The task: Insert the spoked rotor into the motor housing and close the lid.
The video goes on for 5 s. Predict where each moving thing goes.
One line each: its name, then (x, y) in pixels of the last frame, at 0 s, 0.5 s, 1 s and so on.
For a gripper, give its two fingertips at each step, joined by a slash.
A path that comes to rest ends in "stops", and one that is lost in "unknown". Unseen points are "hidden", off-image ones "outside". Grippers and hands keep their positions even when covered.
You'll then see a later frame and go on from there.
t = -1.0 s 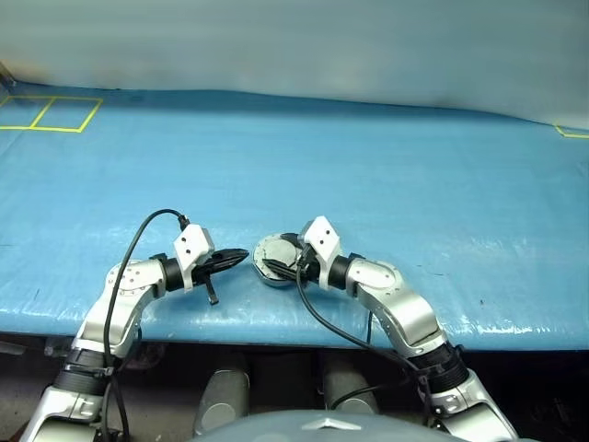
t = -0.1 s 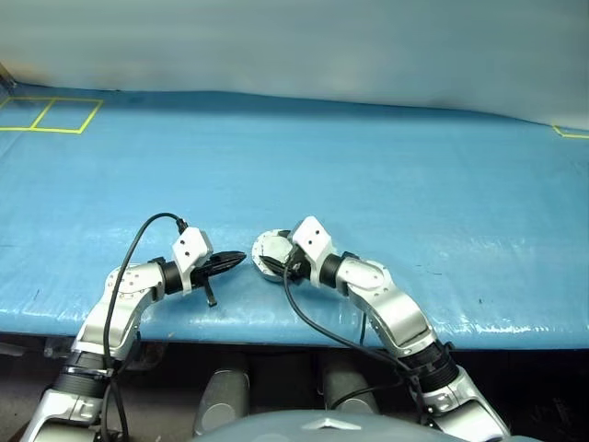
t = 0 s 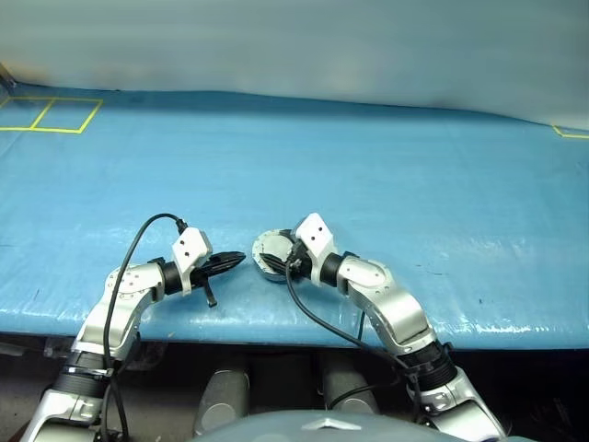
round silver lid: (275, 252) (276, 254) (276, 255) (279, 256) (284, 256) (284, 256) (283, 256) (281, 254) (282, 252) (282, 237) (279, 218)
round metal motor housing: (276, 259) (277, 260) (277, 261) (280, 262) (284, 262) (284, 262) (284, 261) (281, 259) (282, 257) (282, 240) (279, 221)
left gripper: (246, 256)/(245, 254) (246, 254)/(245, 252) (254, 246)/(253, 244) (266, 248)/(265, 246) (268, 252)/(267, 250) (268, 252)/(267, 250) (267, 252)/(266, 250) (263, 253)/(262, 250) (265, 250)/(263, 247) (267, 247)/(259, 241) (269, 240)/(258, 236)
right gripper: (260, 254)/(279, 232) (261, 258)/(279, 235) (261, 259)/(279, 236) (264, 260)/(283, 236) (275, 251)/(296, 233) (300, 236)/(302, 242) (294, 250)/(297, 256) (294, 256)/(297, 262) (296, 254)/(299, 260) (299, 238)/(301, 246) (300, 220)/(302, 230)

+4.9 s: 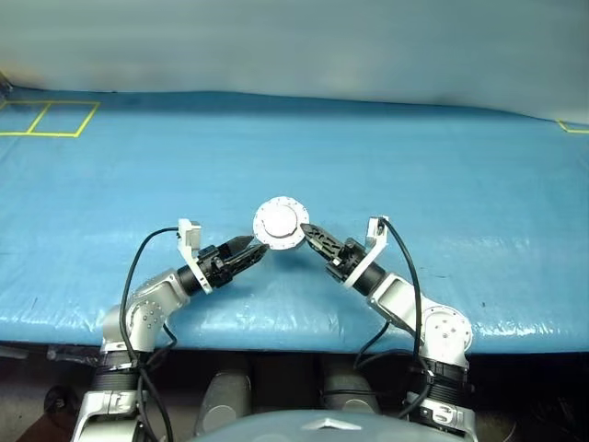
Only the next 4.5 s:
round silver lid: (281, 222) (274, 216) (269, 217) (267, 221) (237, 209) (181, 187) (172, 188) (167, 191) (163, 194) (161, 195)
round metal motor housing: (281, 225) (274, 219) (269, 220) (267, 223) (238, 212) (182, 190) (173, 192) (168, 196) (164, 200) (162, 201)
left gripper: (269, 245)/(254, 236) (270, 223)/(263, 231) (275, 211)/(269, 224) (280, 213)/(274, 225) (249, 200)/(244, 213) (189, 175)/(188, 189) (179, 174)/(177, 189) (151, 176)/(135, 195) (218, 221)/(195, 211) (275, 264)/(258, 230)
right gripper: (301, 224)/(303, 233) (295, 218)/(298, 228) (290, 218)/(294, 228) (285, 216)/(290, 227) (286, 217)/(291, 227) (290, 221)/(294, 229) (287, 225)/(292, 234) (285, 226)/(300, 227) (300, 226)/(322, 217) (309, 238)/(334, 219)

